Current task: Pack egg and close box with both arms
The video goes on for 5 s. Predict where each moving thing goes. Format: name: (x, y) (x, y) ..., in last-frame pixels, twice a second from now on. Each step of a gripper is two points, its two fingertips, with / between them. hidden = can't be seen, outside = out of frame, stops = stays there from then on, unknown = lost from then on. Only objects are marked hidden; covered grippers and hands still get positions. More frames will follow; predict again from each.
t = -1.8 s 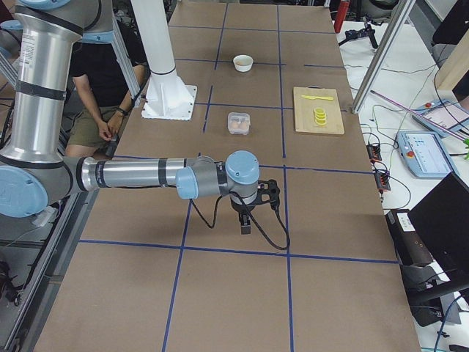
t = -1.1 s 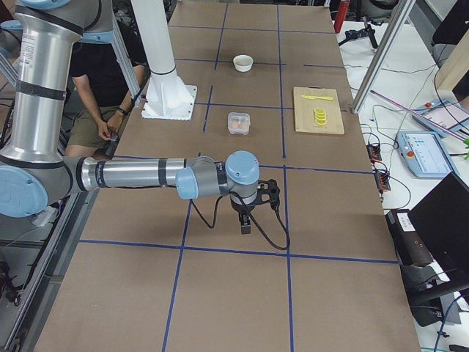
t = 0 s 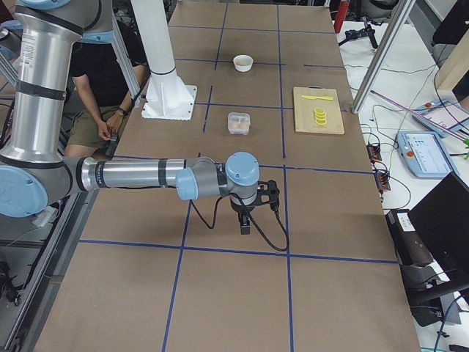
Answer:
robot's left gripper: outside outside (264, 0)/(260, 5) (260, 24)/(253, 27) (248, 44)/(239, 45) (240, 56)/(231, 57) (244, 60)/(235, 62) stops
robot's right gripper: (242, 205)/(245, 229) (242, 205)/(245, 229) (245, 199)/(248, 223) stops

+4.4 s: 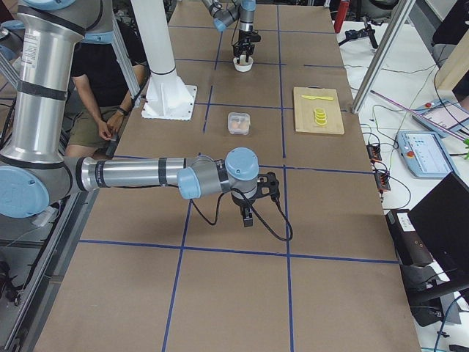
brown egg: (241, 65) (241, 65) (241, 65) (241, 65) (241, 64) (241, 63) (241, 64) (240, 76) (238, 88) (238, 101) (238, 114)
robot's left gripper: (245, 64)/(237, 65) (245, 63)/(237, 65) (244, 64)/(236, 65) (243, 64)/(236, 65) (242, 65)/(235, 67) (241, 66)/(235, 67) (242, 61)/(237, 62) (249, 56)/(245, 58) (244, 76)/(242, 79) (236, 106)/(236, 109) (238, 114)/(238, 117)

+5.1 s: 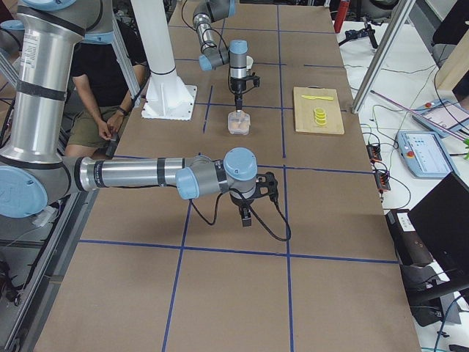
robot's left gripper: (237, 115)/(238, 118) (237, 114)/(237, 118) (240, 108)/(241, 114) (253, 83)/(252, 89) (269, 54)/(265, 60) (275, 29)/(270, 37) (275, 11)/(268, 19) outside/(264, 3) outside/(260, 2) outside/(254, 1) outside/(254, 0)
robot's right gripper: (242, 197)/(246, 221) (242, 197)/(246, 221) (242, 196)/(246, 219) (243, 171)/(246, 192) (242, 133)/(242, 150) (243, 96)/(241, 112) (247, 83)/(245, 100) (259, 103)/(256, 122) (261, 157)/(263, 178) (246, 197)/(250, 221) (242, 200)/(245, 224)

